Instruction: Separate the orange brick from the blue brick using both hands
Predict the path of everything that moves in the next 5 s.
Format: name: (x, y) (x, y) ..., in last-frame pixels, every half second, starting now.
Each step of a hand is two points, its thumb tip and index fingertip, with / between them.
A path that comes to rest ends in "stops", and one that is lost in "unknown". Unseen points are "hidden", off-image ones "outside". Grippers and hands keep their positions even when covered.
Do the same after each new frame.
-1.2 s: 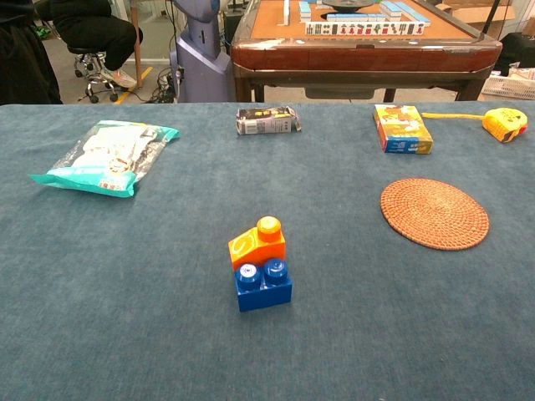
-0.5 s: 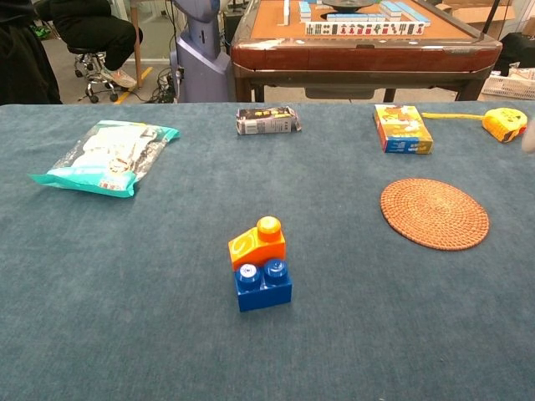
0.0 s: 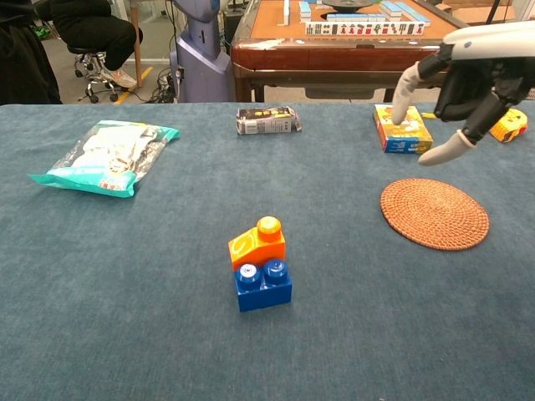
orange brick: (258, 245) (258, 245) (258, 245) (258, 245) (258, 245) (258, 245) (257, 245) (257, 238) (281, 180) (299, 98) (290, 56)
blue brick: (262, 281) (262, 281) (262, 281) (262, 281) (262, 281) (262, 281) (260, 282) (260, 275) (280, 219) (292, 140) (280, 100)
left robot hand: outside outside outside outside outside outside outside outside outside (96, 140)/(110, 81) (138, 117)/(152, 75)
right robot hand: (420, 161)/(396, 122) (369, 198)/(346, 160) (331, 229)/(311, 192) (303, 242)/(285, 206) (282, 251)/(266, 216) (270, 256)/(255, 224) (260, 257)/(252, 229) (259, 248)/(254, 224) (283, 190)/(279, 167) (300, 108)/(298, 83) (291, 65)/(291, 41)

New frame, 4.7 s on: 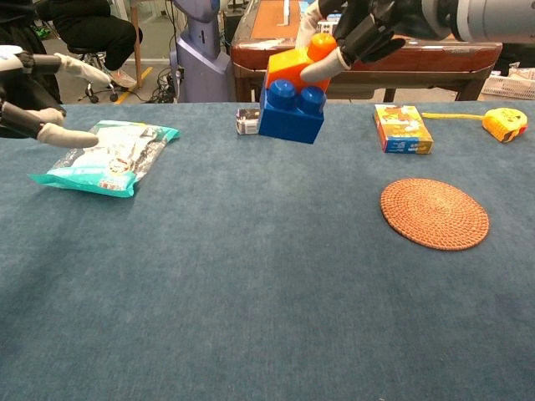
orange brick: (301, 66) (283, 50) (263, 49) (242, 54) (230, 55) (237, 56) (262, 52) (316, 150) (337, 166) (352, 159) (351, 159)
blue brick: (292, 109) (273, 94) (252, 91) (233, 95) (219, 97) (215, 101) (211, 114) (206, 185) (232, 223) (252, 234) (252, 234)
left robot hand: (96, 140)/(110, 81) (166, 102)/(180, 70) (190, 106)/(200, 74) (204, 105)/(213, 74) (205, 106)/(204, 79) (202, 108)/(202, 82) (198, 125)/(197, 100) (193, 200)/(197, 154) (191, 221)/(203, 160) (80, 193)/(99, 116) outside
right robot hand: (302, 76)/(301, 50) (284, 58)/(285, 34) (263, 57)/(266, 33) (244, 61)/(246, 37) (232, 61)/(236, 37) (239, 61)/(243, 38) (262, 55)/(265, 33) (318, 158)/(315, 134) (322, 199)/(297, 126) (410, 172)/(376, 110) (533, 174)/(527, 114)

